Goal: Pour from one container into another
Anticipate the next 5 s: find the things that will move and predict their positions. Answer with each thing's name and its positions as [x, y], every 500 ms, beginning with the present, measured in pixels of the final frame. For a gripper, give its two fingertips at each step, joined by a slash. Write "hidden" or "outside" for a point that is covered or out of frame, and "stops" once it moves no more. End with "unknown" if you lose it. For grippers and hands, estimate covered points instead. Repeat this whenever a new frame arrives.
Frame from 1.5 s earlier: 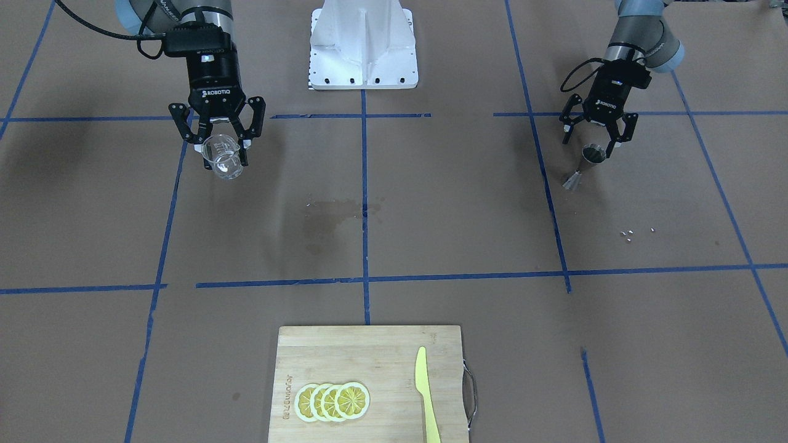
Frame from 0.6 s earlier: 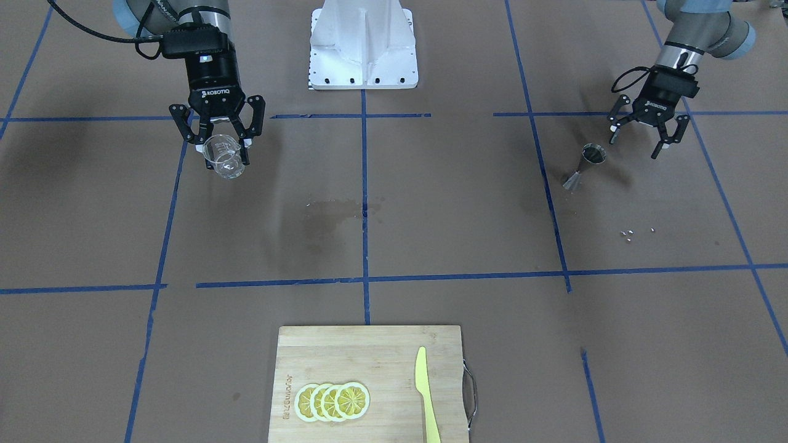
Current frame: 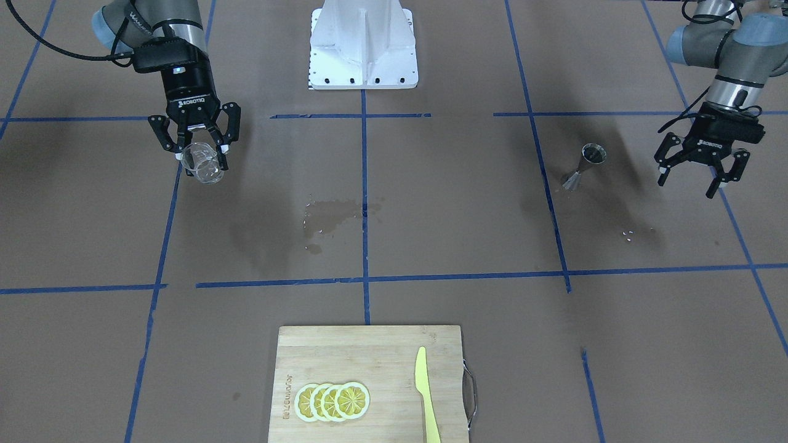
small clear glass cup: [203, 162] [177, 180] [151, 197] [151, 197] [157, 191] [157, 189] [156, 188] [150, 192] [153, 190] stops
robot's left gripper: [704, 197]/[660, 185] [745, 213]/[699, 203] [759, 195]/[720, 186] [761, 186]/[722, 176] [763, 184]/[724, 174] [771, 187]/[730, 179] stops
robot's right gripper: [223, 178]/[195, 182] [198, 198]/[172, 202] [162, 214]/[137, 217] [163, 209]/[139, 213] [178, 198]/[155, 203] [178, 196]/[155, 200] [173, 197]/[149, 201] [167, 199]/[143, 203] [173, 195]/[139, 201] [184, 187]/[142, 195] [187, 184]/[145, 193]

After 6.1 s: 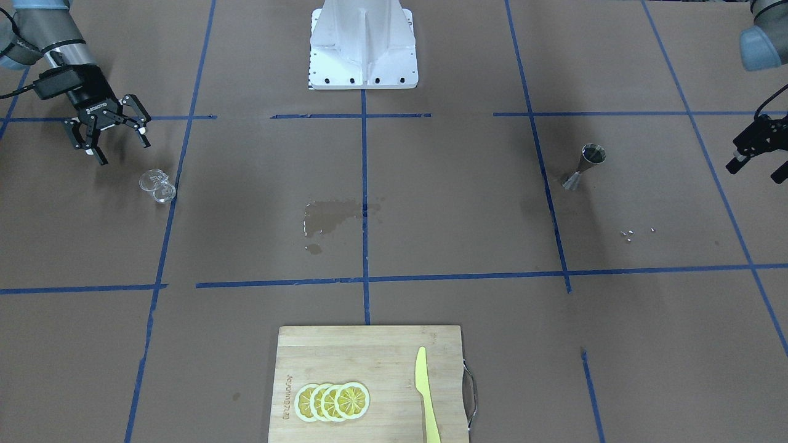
robot's left gripper: [772, 181]/[731, 172] [772, 182]/[730, 173] [772, 182]/[730, 173] [770, 181]/[729, 172] [755, 172]/[716, 156] outside/[768, 142] outside outside outside outside outside/[787, 112]
robot's right gripper: [145, 149]/[105, 164] [79, 163]/[37, 177] outside outside outside outside outside outside outside outside outside

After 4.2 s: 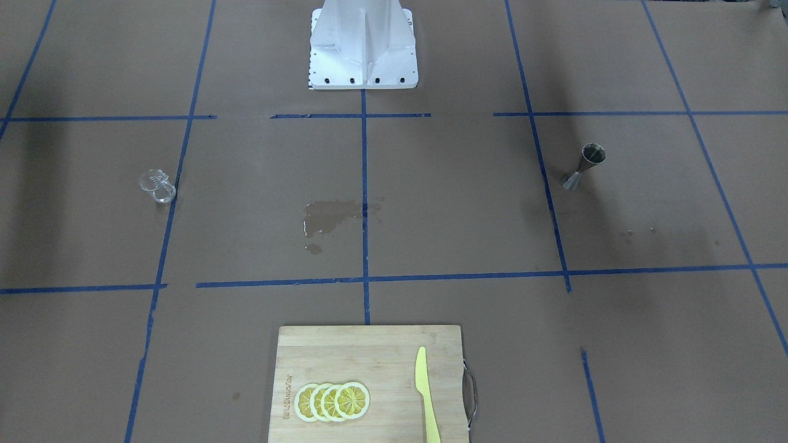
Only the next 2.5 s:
robot's left gripper: outside outside/[786, 117] stops

